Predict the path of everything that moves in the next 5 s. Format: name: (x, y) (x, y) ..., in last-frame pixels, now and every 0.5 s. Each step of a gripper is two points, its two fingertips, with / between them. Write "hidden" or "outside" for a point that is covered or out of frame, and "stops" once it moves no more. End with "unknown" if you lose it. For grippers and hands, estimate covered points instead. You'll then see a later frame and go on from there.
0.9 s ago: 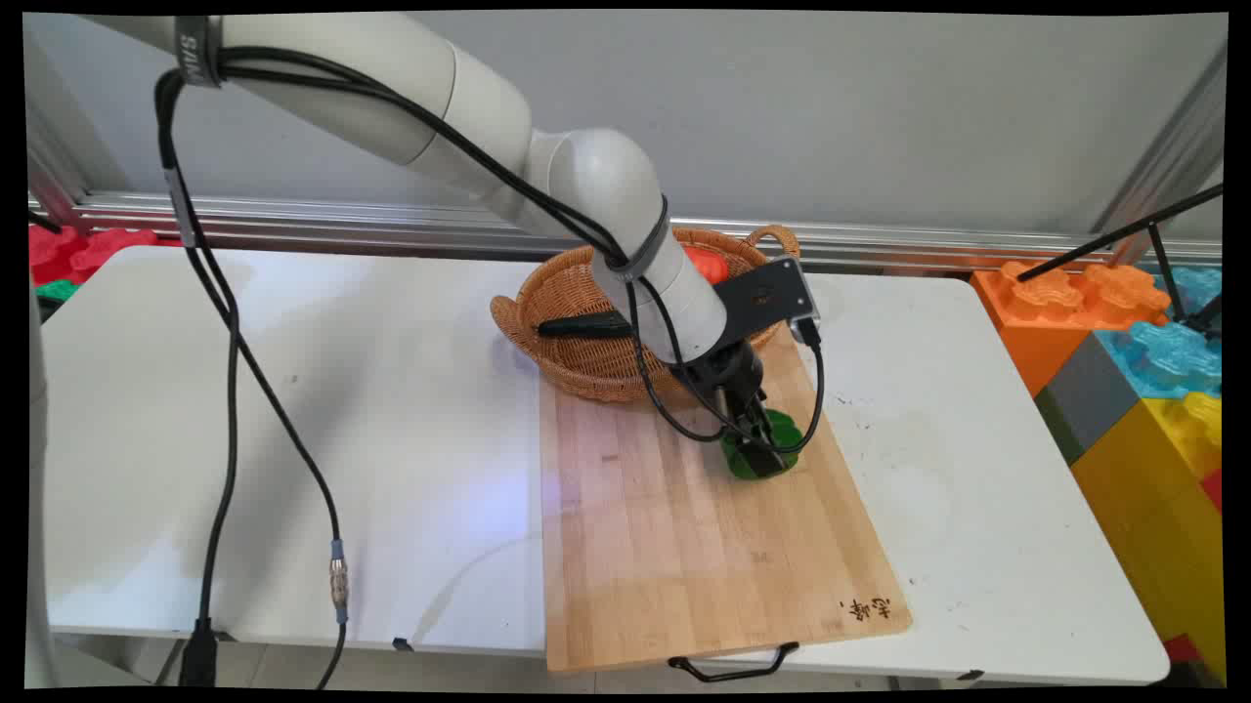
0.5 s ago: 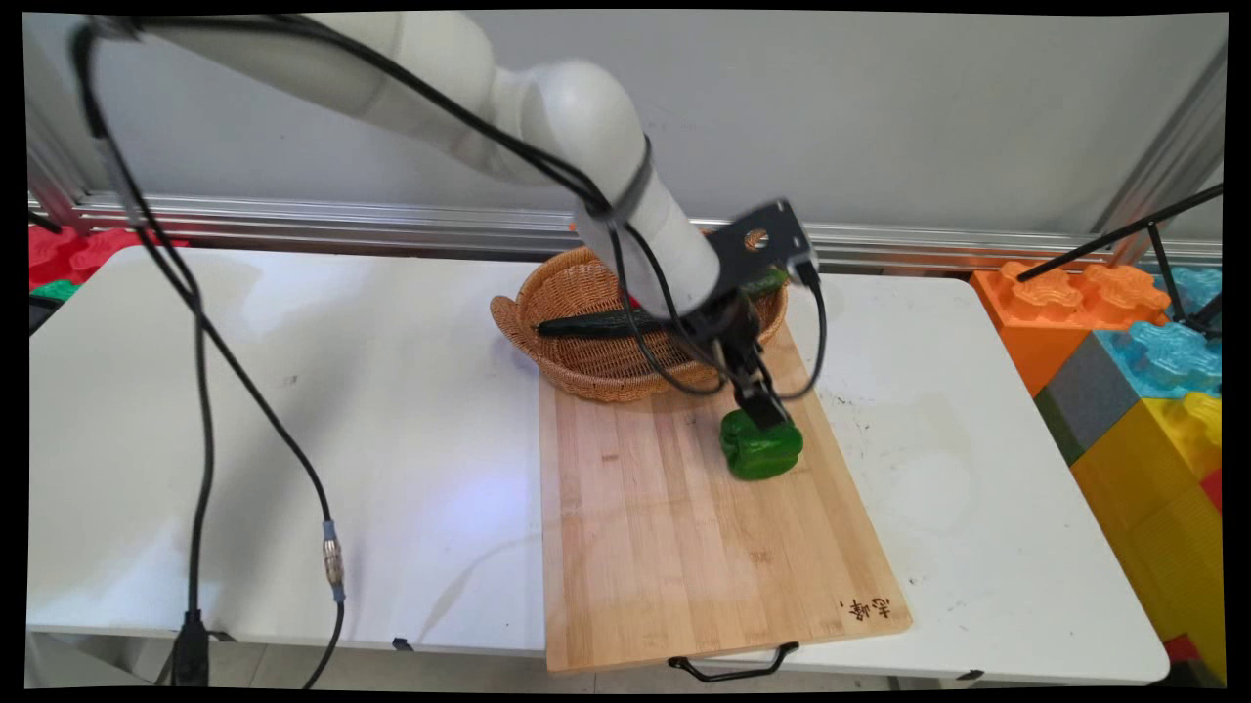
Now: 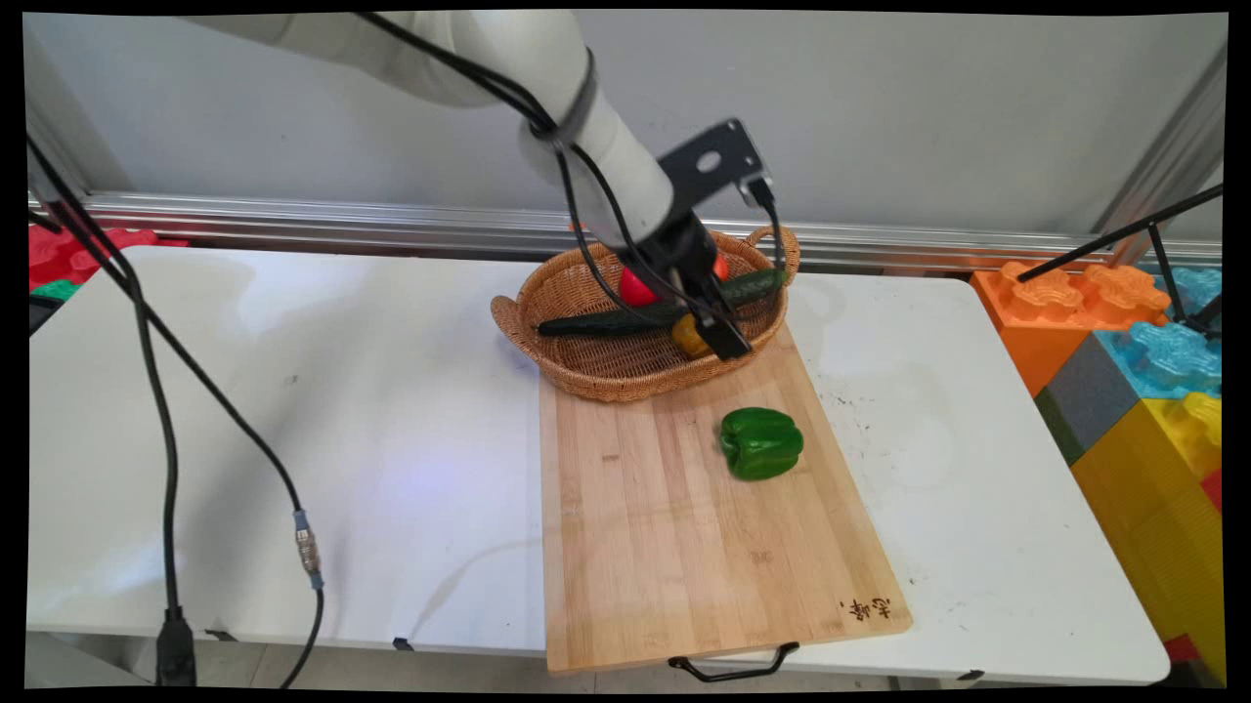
yellow potato: (706, 334) (706, 334) (706, 334) (706, 334) (706, 332) (706, 330) (706, 330) (707, 330) (714, 326) (730, 294) (711, 329)
black robot gripper: (737, 355)/(723, 318) (711, 331)/(699, 296) (702, 340)/(692, 303) (705, 353)/(694, 316) (704, 359)/(694, 322) (702, 359)/(692, 322) (700, 359)/(692, 323) (701, 355)/(693, 326) (706, 349)/(698, 319) (724, 312)/(715, 284) (705, 345)/(697, 315)

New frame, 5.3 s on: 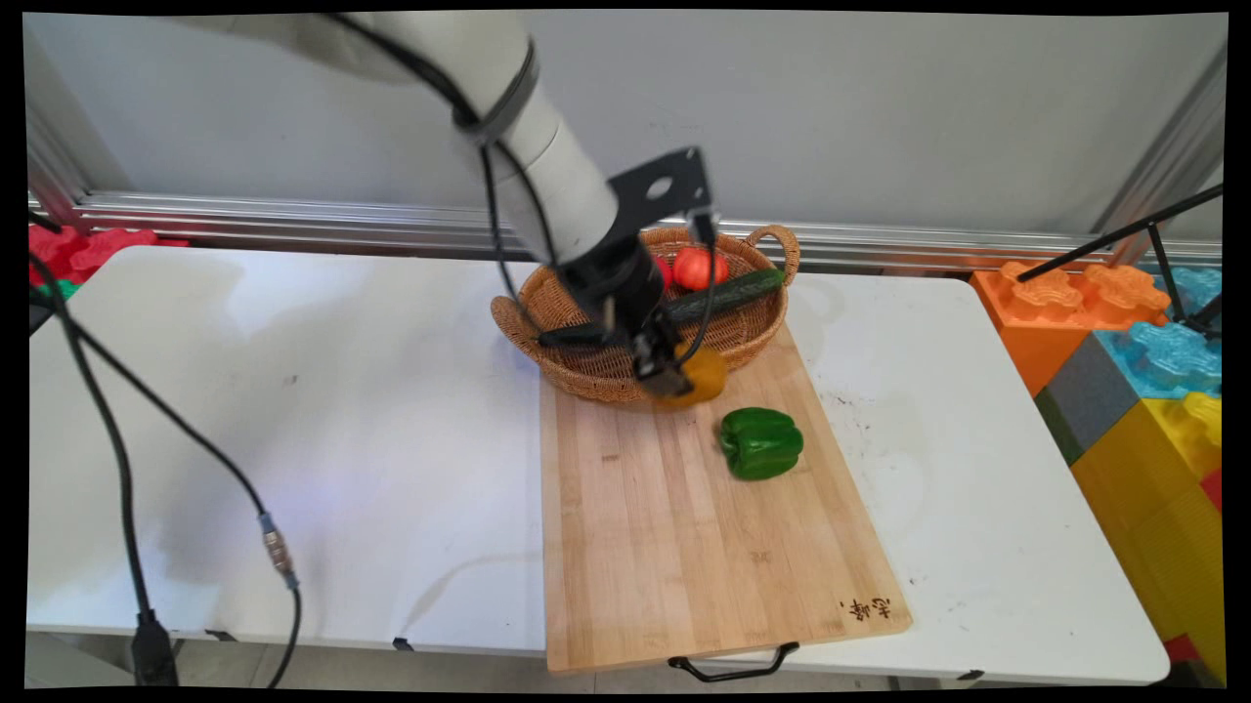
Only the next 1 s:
yellow potato: (686, 379) (662, 434) (653, 457)
black robot gripper: (676, 394)/(670, 363) (649, 453)/(649, 418) (641, 479)/(641, 442)

